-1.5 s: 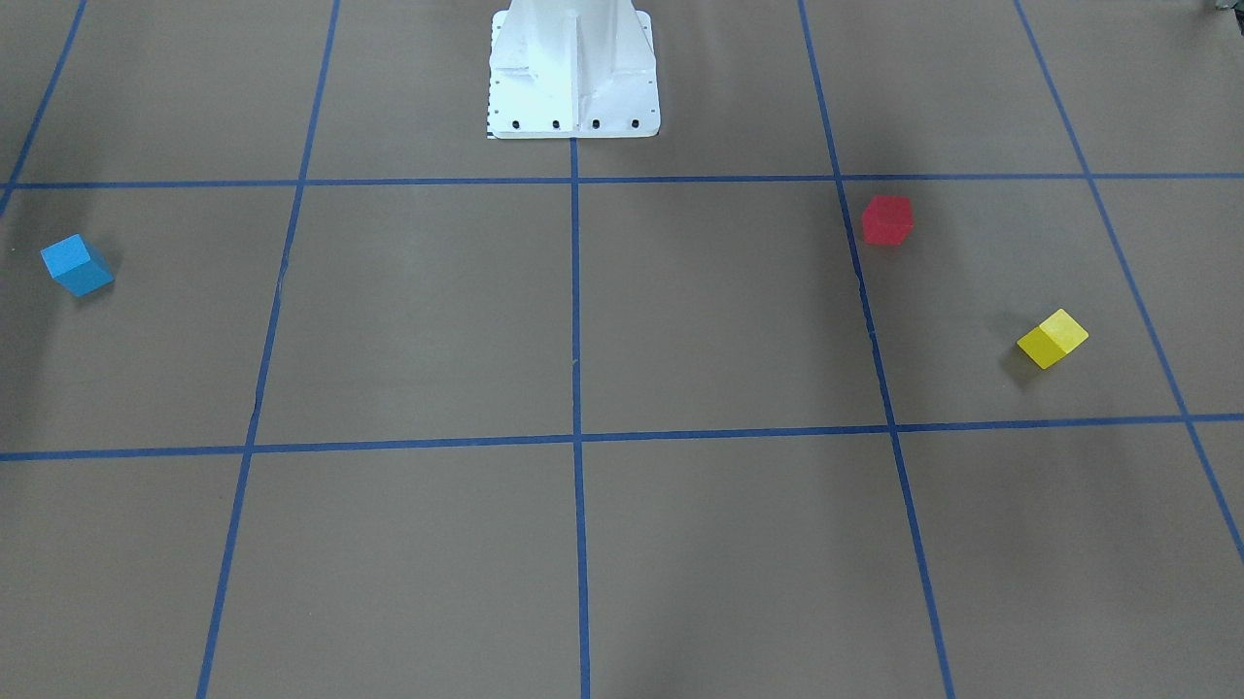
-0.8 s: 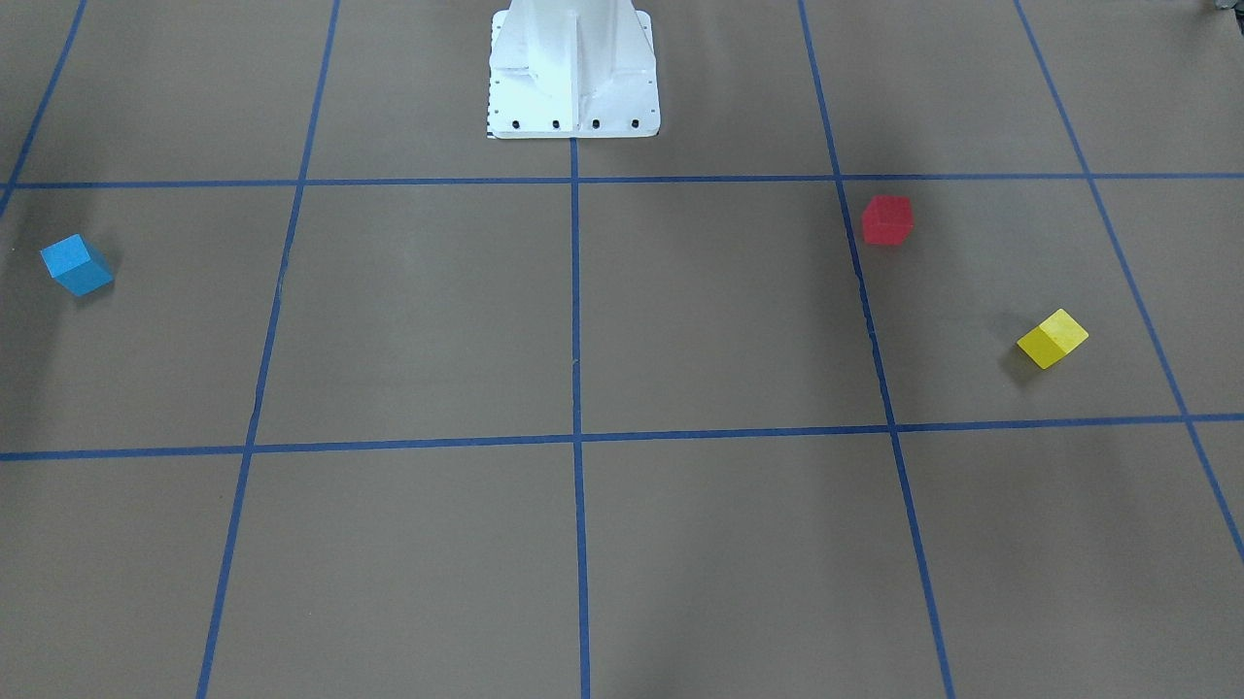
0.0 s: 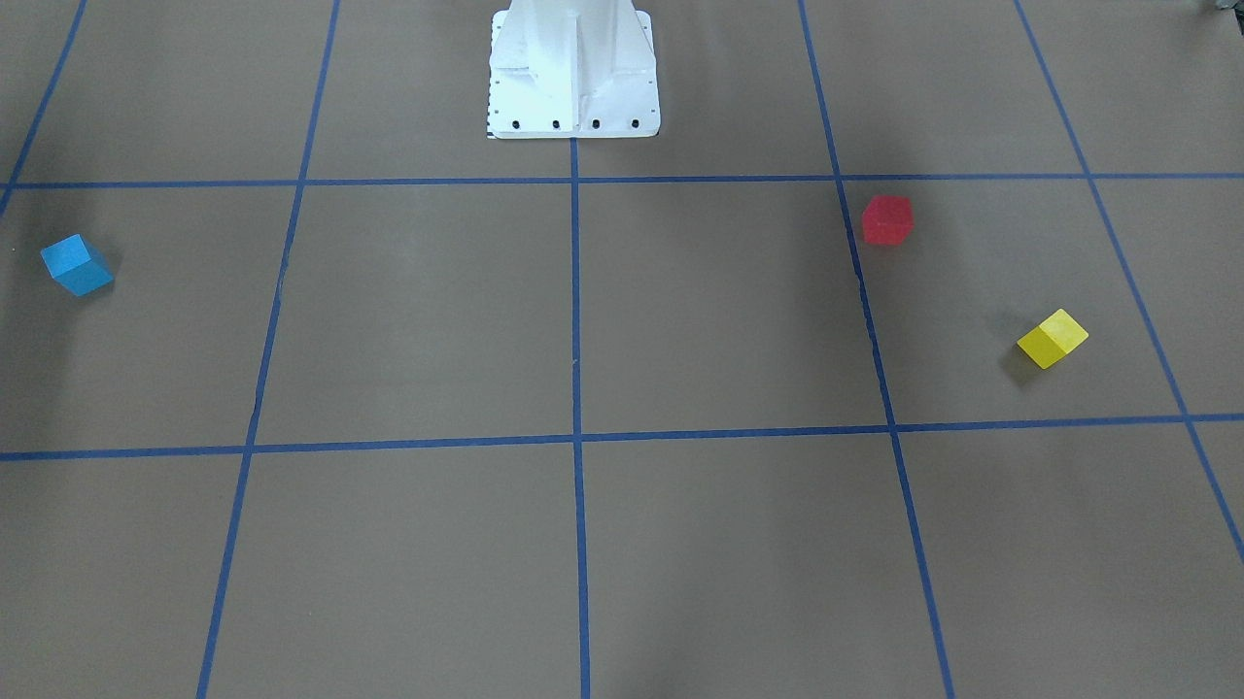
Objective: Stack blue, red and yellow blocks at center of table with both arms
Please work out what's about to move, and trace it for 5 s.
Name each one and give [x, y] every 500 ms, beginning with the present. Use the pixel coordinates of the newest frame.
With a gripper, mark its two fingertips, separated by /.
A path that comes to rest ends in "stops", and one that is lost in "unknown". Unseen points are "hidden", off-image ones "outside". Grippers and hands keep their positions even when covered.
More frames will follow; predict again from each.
blue block: [76, 264] [76, 264] [76, 264] [76, 264] [76, 264] [77, 265] [90, 270] [204, 308] [318, 346] [417, 370] [497, 373]
robot's right gripper: outside outside [23, 224]/outside [84, 226]/[19, 260] [90, 234]/[25, 266] [98, 241]/[35, 272] [103, 257]/[64, 277] [109, 270]/[72, 289] [235, 333]/[188, 350] [508, 365]/[464, 372] [575, 365]/[536, 370]

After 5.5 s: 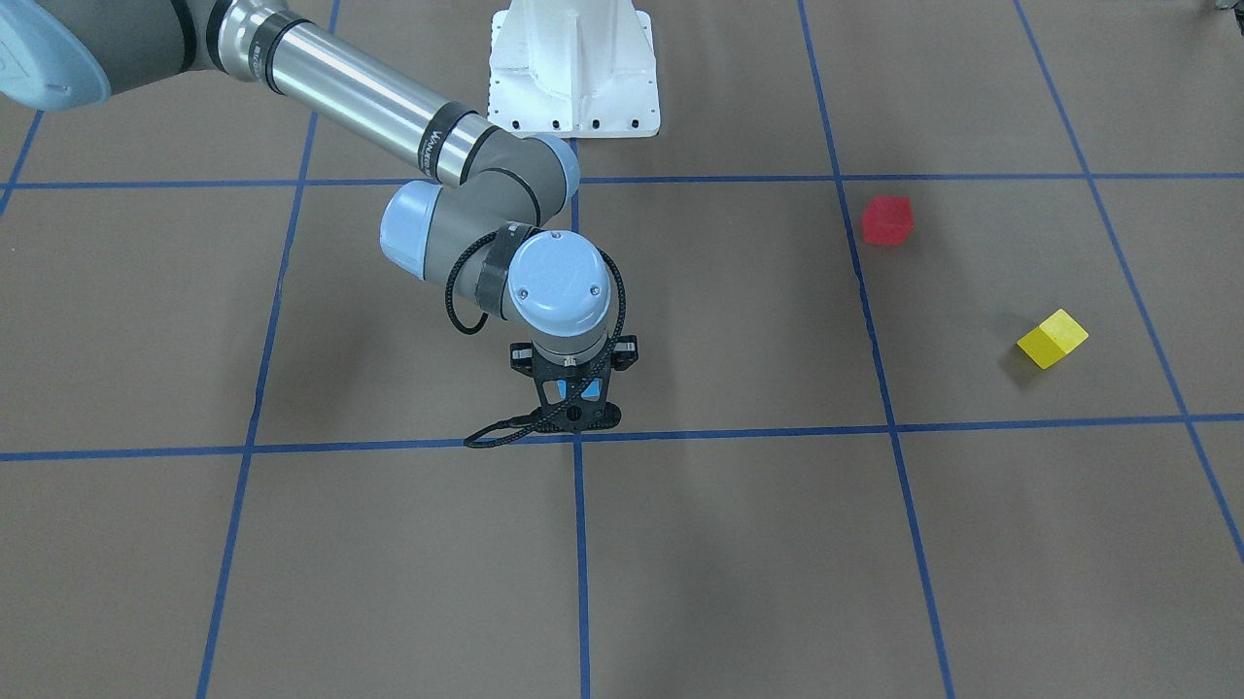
robot's left gripper: outside outside outside [1221, 253]/[1142, 251] [1022, 236]/[952, 235] [958, 230]/[895, 227] [942, 234]/[880, 231] [931, 233]/[870, 230] [921, 235]/[863, 230] [908, 234]/[865, 231] [889, 216]/[855, 212]
robot's right gripper: [597, 368]/[559, 371] [593, 364]/[554, 367] [608, 362]/[539, 367] [556, 393]/[479, 399] [370, 438]/[287, 450] [163, 448]/[72, 466] [87, 434]/outside [76, 429]/outside [70, 424]/outside [66, 422]/outside [57, 423]/outside

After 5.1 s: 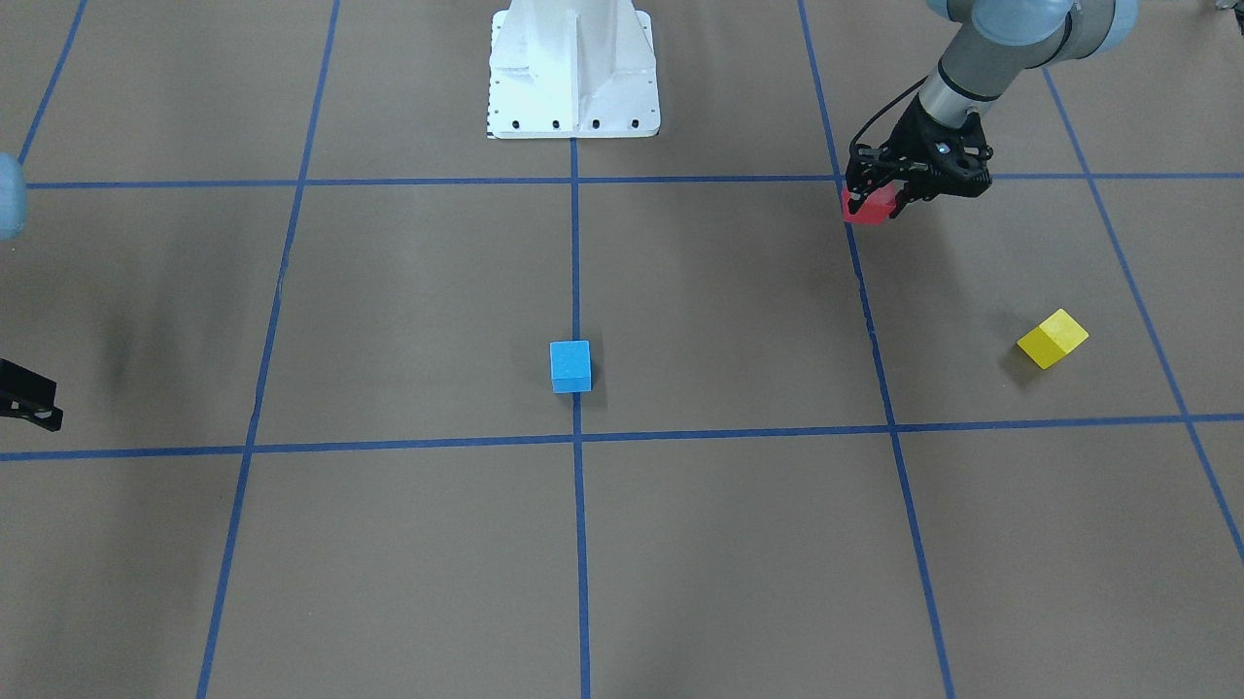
red block: [871, 200] [768, 226] [678, 249] hidden hidden hidden hidden hidden hidden hidden hidden
robot's left gripper: [886, 217]/[851, 213] [797, 228]/[756, 227] [686, 272]/[642, 274] [600, 341]/[555, 344] [591, 356]/[547, 359] [594, 368]/[551, 370] [598, 368]/[555, 371] [597, 369]/[554, 371] [596, 369]/[553, 372] [607, 368]/[540, 371] [630, 360]/[553, 362]
robot's right gripper: [56, 423]/outside [35, 397]/outside outside outside outside stops

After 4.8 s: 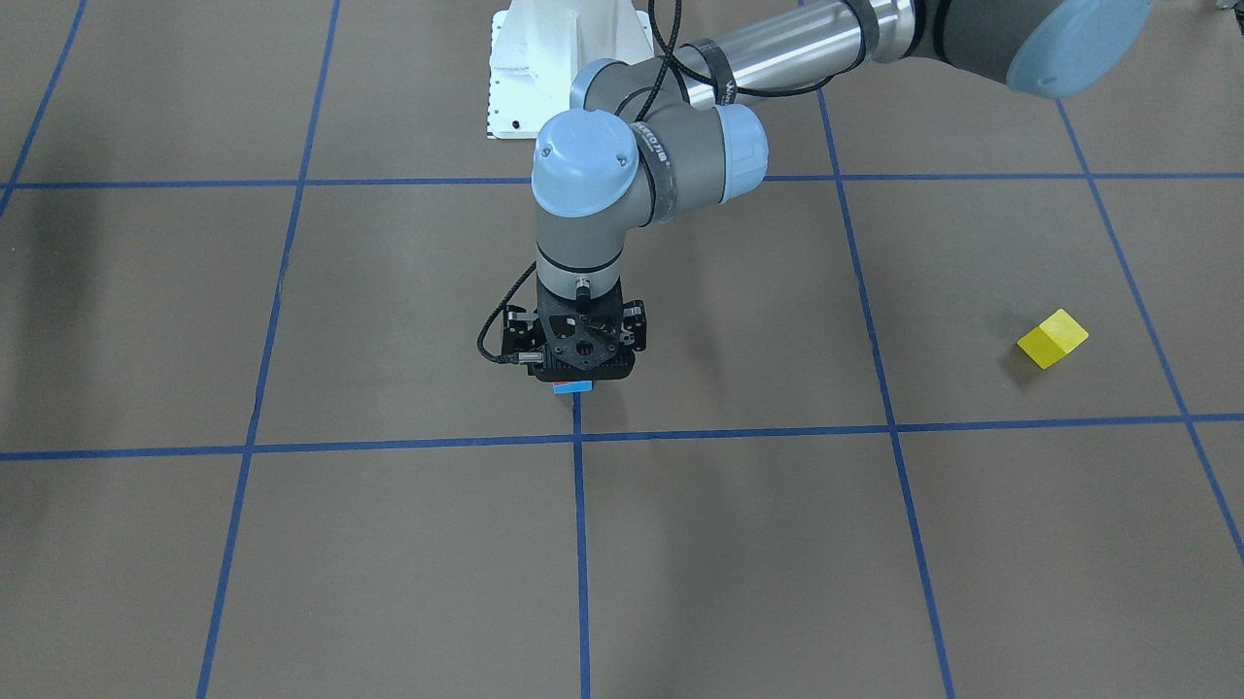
yellow block: [1052, 338] [1052, 338] [1052, 338] [1052, 338] [1052, 338] [1051, 338] [1050, 338] [1048, 338] [1030, 331] [950, 324] [807, 327]
robot's left gripper: [613, 367]/[538, 370] [756, 319]/[676, 313] [988, 295]/[911, 289] [1111, 280]/[1043, 291] [1116, 308]/[1064, 329] [1103, 321]/[1052, 342] [1087, 330]/[1035, 351] [1080, 333]/[1033, 351] [1050, 331]/[1018, 340] [947, 328]/[904, 334] [735, 306]/[690, 313]

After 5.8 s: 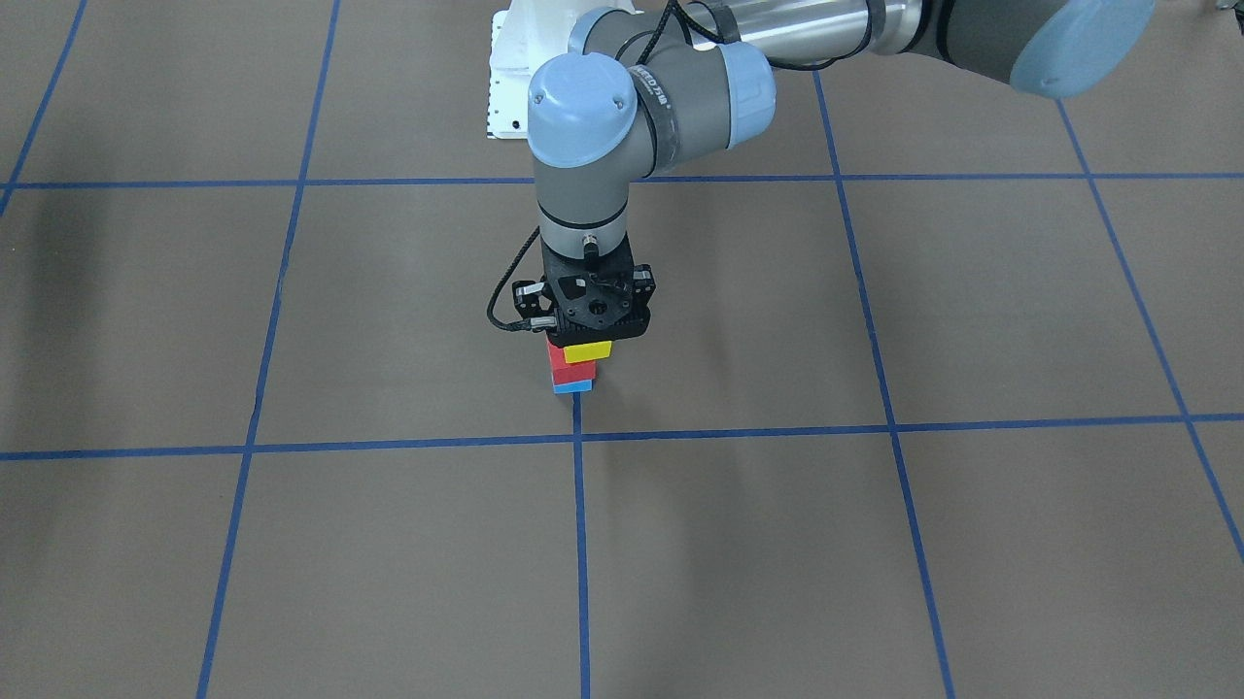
yellow block: [585, 332] [558, 337] stops
robot's left gripper: [607, 338]/[564, 344] [580, 342]/[537, 349] [586, 343]/[543, 350] [593, 343]/[550, 349] [591, 340]/[547, 347] [605, 331]/[529, 343] [659, 310]/[579, 318] [932, 251]/[850, 253] outside/[1156, 247] outside outside

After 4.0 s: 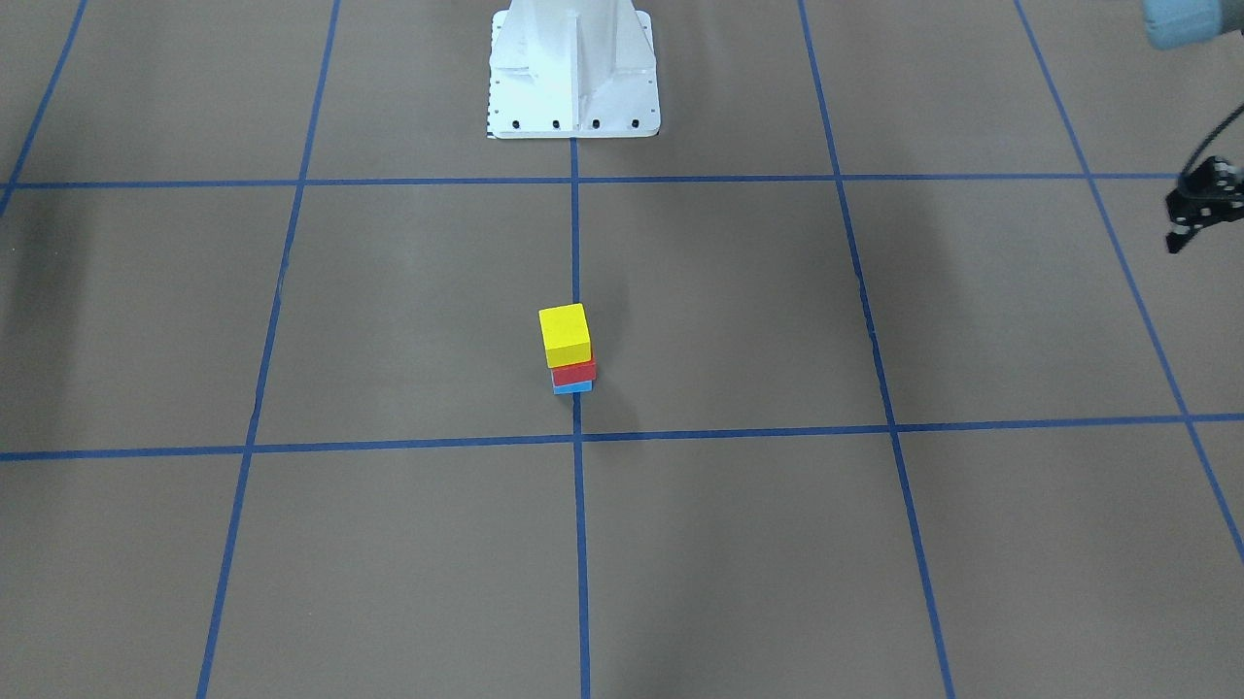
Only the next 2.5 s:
robot's left gripper: outside/[1170, 248] outside outside stops

